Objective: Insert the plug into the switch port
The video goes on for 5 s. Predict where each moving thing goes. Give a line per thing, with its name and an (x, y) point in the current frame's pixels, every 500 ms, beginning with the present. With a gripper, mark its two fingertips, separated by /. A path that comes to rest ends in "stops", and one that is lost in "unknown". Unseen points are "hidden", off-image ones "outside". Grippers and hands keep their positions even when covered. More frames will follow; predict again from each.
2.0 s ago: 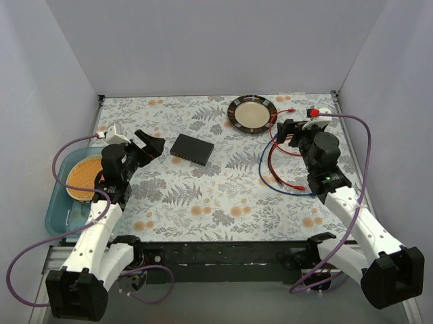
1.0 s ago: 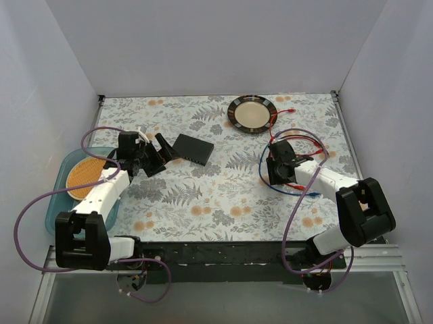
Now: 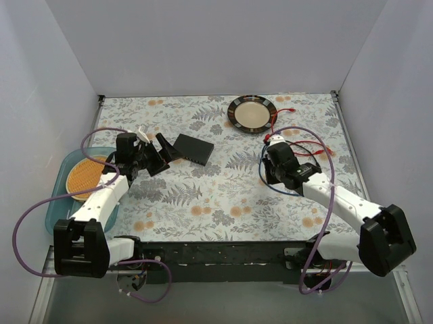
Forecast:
black network cable: (293, 154) (249, 155) (237, 161) (229, 151) (227, 149) (229, 144) (239, 134) (275, 124) (273, 131) (261, 137) (255, 141)
red network cable: (286, 137) (267, 140) (251, 145) (252, 144) (250, 143) (249, 144) (247, 147) (251, 156) stops
red network cable: (292, 159) (293, 161) (286, 163) (281, 164) stops
robot's left gripper: (169, 165)/(183, 154) (201, 167)/(213, 159) (213, 166)/(215, 165) (213, 161)/(214, 161) (214, 162)/(215, 162) (215, 163)/(216, 163) (190, 150)/(207, 150) (194, 147)/(209, 150) (212, 157)/(216, 165) (217, 160)/(218, 167) (228, 167)/(230, 171)
robot's right gripper: (269, 175)/(269, 175) (233, 176)/(233, 176) (214, 182)/(214, 182) (218, 166)/(235, 154) (206, 183)/(214, 173) (204, 177)/(205, 177) (221, 151)/(221, 150) (250, 129)/(250, 129) (238, 151)/(238, 151) (231, 155)/(231, 154) (226, 160)/(226, 160)

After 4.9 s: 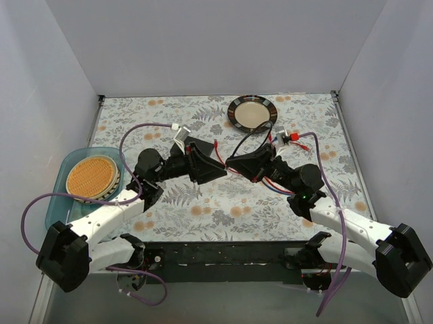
black network cable: (255, 140) (253, 142) (247, 142) (248, 159) (244, 164) (240, 164) (237, 169) (235, 176) (234, 182) (238, 182) (240, 179)
robot's left gripper: (225, 166)/(227, 171) (233, 170)/(233, 170) (231, 163)/(232, 164) (223, 178)/(224, 179) (221, 179)/(222, 181) (221, 183)/(222, 184) (219, 184)/(221, 186) (213, 183)/(214, 185) (211, 177)/(216, 182) (208, 155)/(225, 160) (226, 155)/(234, 157)
robot's right gripper: (227, 159)/(227, 159) (227, 162)/(227, 162) (228, 165)/(236, 153) (233, 147)/(247, 122) (220, 167)/(230, 146) (223, 176)/(231, 154) (221, 181)/(226, 163) (218, 180)/(220, 171) (222, 185)/(222, 184) (238, 176)/(238, 176) (238, 169)/(239, 168)

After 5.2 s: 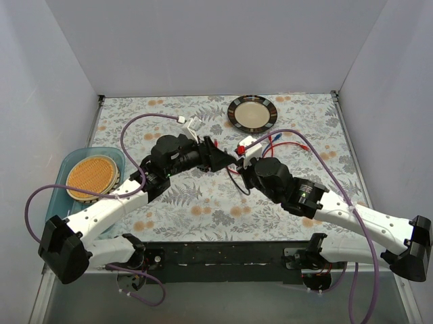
black network cable: (239, 178) (239, 176) (238, 176) (238, 176) (238, 176) (239, 177) (240, 176) (243, 162) (245, 161) stops
red network cable: (249, 159) (249, 159) (249, 159) (249, 159) (249, 159) (249, 159) (250, 157) (258, 148) (261, 147) stops
robot's left gripper: (227, 157)/(235, 158) (234, 160)/(235, 160) (234, 162)/(235, 162) (235, 163)/(236, 163) (235, 164)/(236, 164) (224, 158)/(239, 161) (198, 137)/(219, 134) (170, 135)/(189, 127) (171, 148)/(189, 139) (176, 168)/(192, 159) (171, 156)/(188, 147)
robot's right gripper: (238, 167)/(238, 166) (237, 168)/(237, 168) (233, 169)/(251, 155) (227, 174)/(238, 163) (232, 170)/(236, 167) (235, 168)/(235, 168) (230, 171)/(230, 171) (223, 160)/(223, 160) (218, 155)/(218, 155) (220, 160)/(220, 160) (221, 159)/(221, 159)

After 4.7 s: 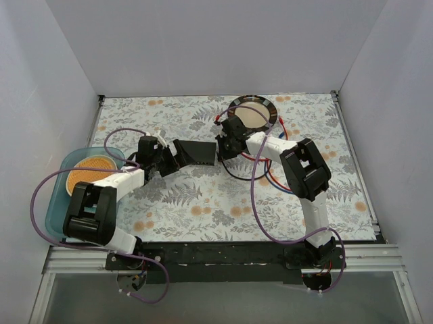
black network switch: (196, 153) (196, 153) (199, 157) (203, 159) (203, 160) (202, 161) stops
black network cable: (248, 162) (248, 162) (251, 160) (254, 159) (258, 167) (258, 177) (254, 179) (255, 180) (258, 181) (260, 179) (260, 174)
robot's left gripper: (177, 168)/(193, 160) (172, 149)/(190, 141) (178, 158)/(195, 151) (188, 171)/(204, 166) (176, 155)/(195, 151) (182, 156)/(200, 151) (187, 167)/(203, 163) (180, 164)/(198, 159) (178, 165)/(196, 160) (175, 164)/(192, 158) (182, 157)/(198, 151)
robot's right gripper: (220, 159)/(220, 159) (221, 159)/(221, 159) (219, 154)/(219, 154) (221, 150)/(221, 150) (236, 165)/(236, 165) (218, 179)/(218, 179) (219, 179)/(219, 179) (221, 180)/(221, 180) (225, 178)/(225, 178) stops

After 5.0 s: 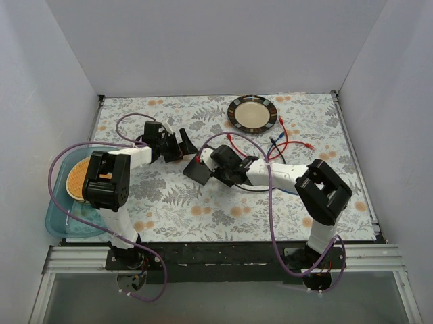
black network cable: (260, 173) (254, 173) (253, 173) (251, 173) (250, 173) (249, 173) (248, 174) (249, 174) (249, 173) (247, 174) (245, 176)
robot's left gripper: (182, 157)/(198, 151) (185, 157)/(200, 151) (186, 157)/(200, 151) (187, 159)/(201, 152) (189, 160)/(201, 154) (190, 160)/(201, 155) (191, 161)/(201, 156) (191, 160)/(201, 155) (191, 162)/(201, 156) (189, 163)/(200, 158) (188, 164)/(199, 158)
robot's right gripper: (226, 178)/(226, 178) (218, 179)/(218, 179) (218, 179)/(218, 179) (217, 180)/(217, 180) (215, 178)/(215, 178) (216, 178)/(216, 178) (217, 177)/(217, 177) (218, 175)/(218, 175) (218, 177)/(218, 177) (214, 181)/(214, 181) (212, 183)/(212, 183)

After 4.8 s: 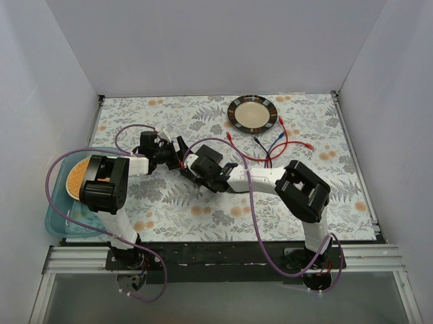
black network switch: (201, 165) (199, 167) (197, 170) (196, 171) (197, 170) (197, 171) (197, 172) (198, 173) (198, 174) (199, 173) (201, 171)
black network cable: (246, 174) (244, 177) (241, 180) (241, 181) (241, 181) (241, 182) (241, 183) stops
robot's left gripper: (188, 164)/(199, 159) (185, 165)/(198, 159) (183, 168)/(196, 160) (178, 169)/(192, 161) (182, 160)/(195, 153) (187, 165)/(196, 162) (186, 168)/(191, 166) (186, 170)/(190, 168) (186, 171)/(190, 169) (187, 170)/(191, 168) (191, 168)/(195, 166)
robot's right gripper: (213, 182)/(213, 182) (207, 186)/(207, 186) (207, 189)/(207, 189) (209, 189)/(209, 189) (209, 188)/(209, 188) (208, 188)/(208, 188) (209, 189)/(209, 189) (210, 190)/(210, 190) (210, 190)/(210, 190) (211, 188)/(211, 188) (214, 187)/(214, 187)

